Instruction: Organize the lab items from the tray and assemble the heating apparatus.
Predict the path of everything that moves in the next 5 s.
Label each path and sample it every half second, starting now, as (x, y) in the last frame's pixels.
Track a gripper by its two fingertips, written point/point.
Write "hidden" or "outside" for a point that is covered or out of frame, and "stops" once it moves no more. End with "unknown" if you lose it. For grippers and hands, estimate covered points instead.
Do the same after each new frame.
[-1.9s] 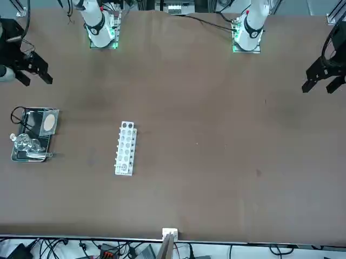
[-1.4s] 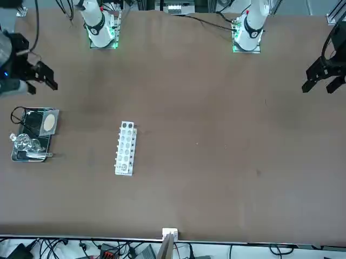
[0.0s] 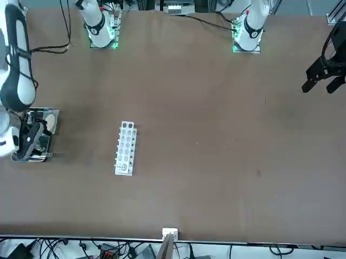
left gripper: (39, 154)/(51, 134) (51, 165)/(58, 145) (51, 163)/(56, 144) (49, 165)/(54, 146) (50, 164)/(54, 147) (51, 163)/(54, 147) (51, 161)/(54, 148) (52, 161)/(54, 149) (52, 160)/(54, 150) (52, 160)/(54, 151) (51, 160)/(53, 153)

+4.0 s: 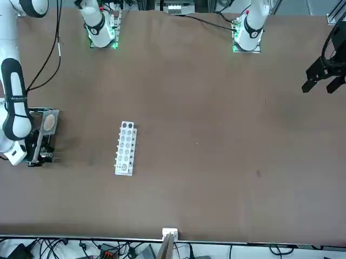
clear glass test tube: (39, 155) (39, 155) (39, 155) (39, 155) (38, 155) (35, 156) (37, 156) (47, 156) (66, 157) (88, 158) (105, 158)
left gripper: (52, 160)/(54, 150) (52, 160)/(54, 151) (51, 160)/(53, 153) (51, 160)/(53, 154) (50, 161)/(51, 155) (45, 162)/(47, 156) (44, 162)/(46, 155) (54, 161)/(56, 153) (69, 162)/(71, 152) (89, 162)/(91, 151) (105, 161)/(106, 150)

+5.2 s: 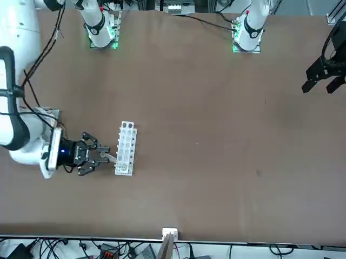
clear glass test tube: (110, 158) (117, 160) (116, 162) (117, 164) (118, 165) (120, 166) (121, 166) stops
left gripper: (109, 161)/(110, 150) (116, 163)/(117, 153) (116, 166)/(117, 156) (116, 168)/(117, 158) (117, 168)/(118, 158) (118, 168)/(120, 159) (118, 170)/(120, 157) (117, 172)/(120, 156) (114, 175)/(118, 154) (96, 175)/(100, 152) (74, 170)/(78, 148)

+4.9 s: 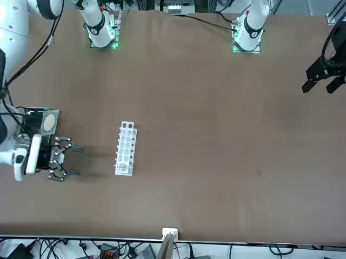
left gripper: (80, 173)/(84, 150) (54, 162)/(60, 140) (26, 148)/(24, 119) (14, 144)/(17, 128) (12, 143)/(17, 131) (15, 141)/(19, 133) (17, 140)/(21, 135) (20, 140)/(23, 136) (22, 141)/(25, 137) stops

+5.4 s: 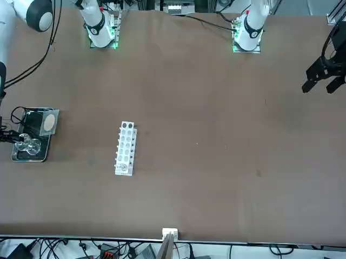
glass alcohol lamp: (28, 144) (27, 148) (26, 145) (31, 142) (53, 138) (70, 134) (78, 131) (81, 130) stops
left gripper: (23, 141)/(25, 138) (20, 144)/(22, 141) (21, 143)/(23, 140) (28, 141)/(30, 138) (51, 136)/(53, 132) (70, 133)/(72, 129) (79, 131)/(80, 126) (82, 130)/(83, 126) (84, 130)/(85, 126) (85, 131)/(86, 126) (85, 135)/(84, 127)

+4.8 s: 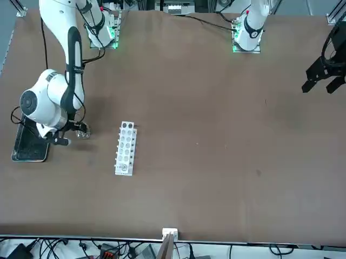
left gripper: (86, 133)/(86, 125) (83, 137)/(82, 129) (63, 145)/(61, 137) (52, 145)/(50, 138) (41, 143)/(39, 137) (28, 142)/(29, 137) (19, 139)/(22, 134) (16, 130)/(19, 127) (19, 129)/(22, 125) stops

